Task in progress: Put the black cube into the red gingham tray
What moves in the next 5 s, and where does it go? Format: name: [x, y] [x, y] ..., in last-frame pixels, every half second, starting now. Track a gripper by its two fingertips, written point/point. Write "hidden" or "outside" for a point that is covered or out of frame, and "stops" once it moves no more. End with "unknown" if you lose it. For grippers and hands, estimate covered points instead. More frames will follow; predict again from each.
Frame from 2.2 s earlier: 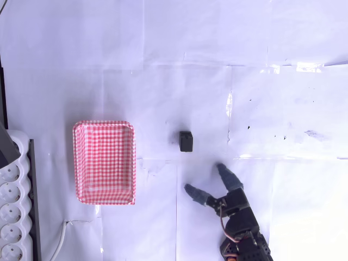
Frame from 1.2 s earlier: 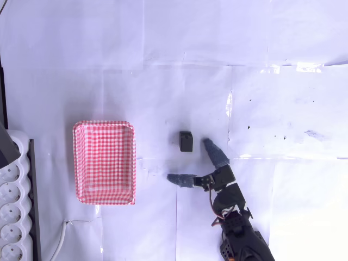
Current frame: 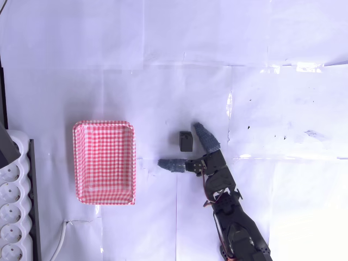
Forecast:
black cube: [186, 141] [186, 141] [188, 138] [189, 134] [171, 161] [115, 184] [104, 172] [101, 165] stops
robot gripper: [158, 162]/[195, 123] [163, 148]/[193, 124] [172, 135]/[192, 123] [177, 130]/[194, 122] [159, 162]/[178, 152] [106, 187]/[125, 173] [96, 176]/[113, 162] [88, 179]/[113, 156] [158, 178]/[176, 163] [249, 175]/[255, 172] [249, 184]/[254, 182]

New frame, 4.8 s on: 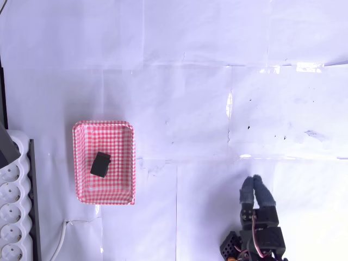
robot gripper: [250, 177]/[256, 175] [247, 194]/[252, 193] stops

